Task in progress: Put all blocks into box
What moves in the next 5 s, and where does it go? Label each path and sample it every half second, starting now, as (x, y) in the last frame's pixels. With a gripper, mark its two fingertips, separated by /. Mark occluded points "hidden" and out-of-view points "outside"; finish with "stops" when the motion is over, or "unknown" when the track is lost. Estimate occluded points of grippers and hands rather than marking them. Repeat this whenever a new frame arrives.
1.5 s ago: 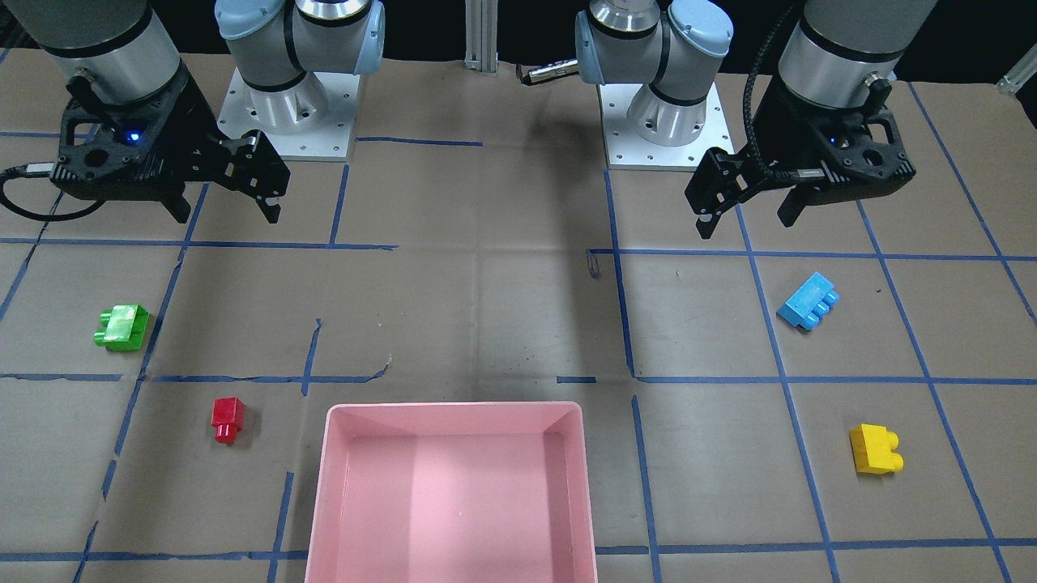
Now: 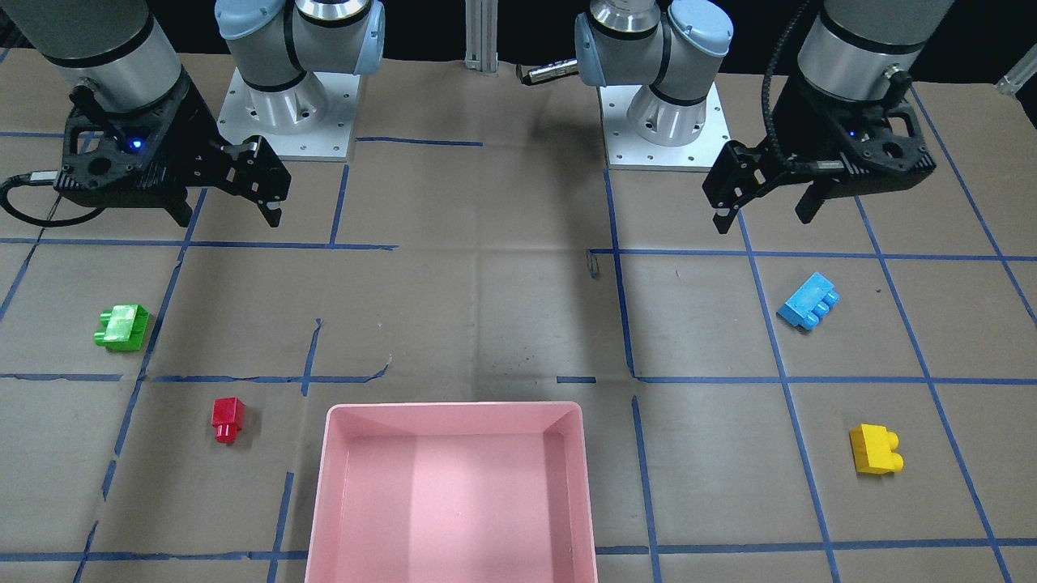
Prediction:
green block: (123, 327) (123, 327) (123, 327) (123, 327) (123, 327) (123, 327) (118, 326) (113, 326) (70, 351) (8, 390) (264, 517)
blue block: (809, 301) (809, 301) (809, 301) (809, 301) (809, 301) (809, 301) (808, 302) (807, 303) (821, 307) (843, 314) (925, 335)
robot's left gripper: (797, 222)/(722, 231) (914, 224)/(839, 223) (954, 208)/(882, 180) (907, 226)/(849, 190) (872, 281)/(819, 248) (840, 313)/(792, 281) (820, 318)/(776, 285) (819, 322)/(777, 289) (814, 320)/(786, 299) (852, 327)/(819, 308) (937, 345)/(892, 331)
robot's right gripper: (276, 223)/(194, 222) (265, 230)/(183, 230) (149, 249)/(70, 256) (105, 278)/(32, 284) (123, 310)/(56, 313) (137, 328)/(74, 330) (151, 333)/(91, 335) (143, 329)/(101, 330) (85, 321)/(39, 323) (44, 385)/outside (291, 504)/(233, 506)

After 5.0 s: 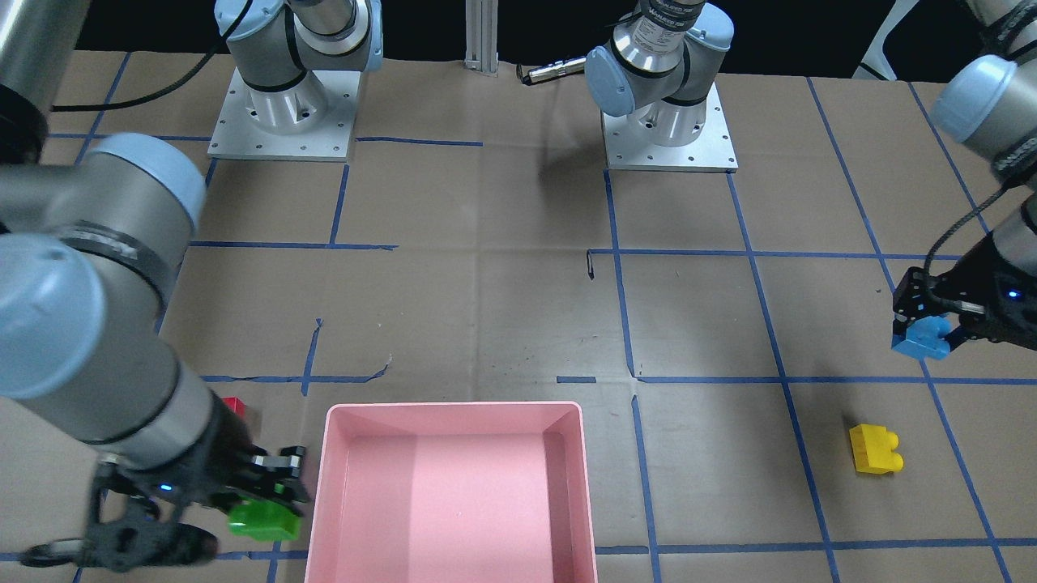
green block: (264, 517) (352, 525) (439, 533) stops
blue block: (925, 335) (867, 377) (809, 418) (675, 467) (541, 516) (496, 533) stops
red block: (227, 419) (227, 419) (227, 419) (227, 419) (227, 419) (227, 419) (227, 419) (227, 419) (227, 419) (226, 433) (275, 456)
robot's left gripper: (937, 345)/(892, 331) (947, 375)/(897, 369) (840, 435)/(789, 439) (658, 474)/(607, 487) (535, 528)/(488, 542) (542, 519)/(469, 541) (688, 471)/(605, 489) (887, 459)/(807, 465) (1014, 454)/(941, 447) (955, 463)/(892, 454) (900, 466)/(844, 450)
robot's right gripper: (291, 504)/(233, 506) (447, 519)/(397, 514) (449, 519)/(374, 512) (284, 552)/(201, 552) (225, 484)/(150, 481) (252, 419)/(187, 417) (266, 402)/(209, 400) (252, 413)/(197, 410) (244, 411)/(218, 410) (242, 419)/(218, 419) (302, 449)/(273, 451)

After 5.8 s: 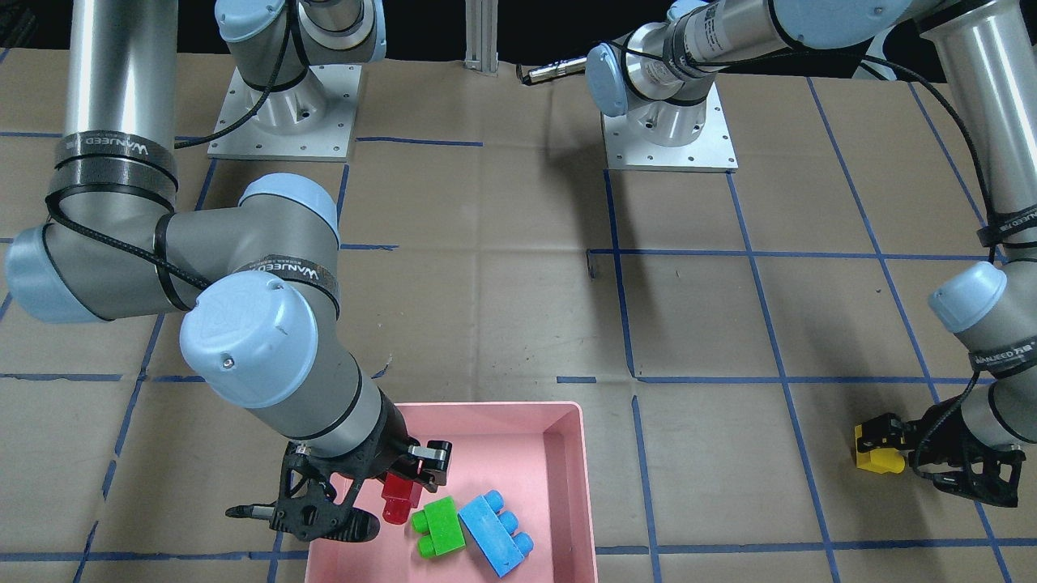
red block: (399, 496) (366, 497) stops
yellow block: (878, 449) (886, 452) (891, 459) (895, 466) (796, 491) (647, 525) (497, 559) stops
robot's left gripper: (907, 459)/(859, 445) (903, 460)/(865, 450) (944, 466)/(903, 455) (967, 469)/(917, 464) (766, 480)/(719, 493) (579, 517)/(534, 536) (534, 526)/(473, 555) (600, 476)/(524, 501) (741, 352)/(659, 354) (769, 241)/(692, 241) (764, 229)/(688, 228)
robot's right gripper: (432, 483)/(398, 478) (449, 477)/(376, 468) (435, 471)/(361, 464) (352, 399)/(265, 402) (324, 261)/(246, 267) (302, 207)/(224, 207) (291, 198)/(210, 195) (291, 199)/(211, 196) stops

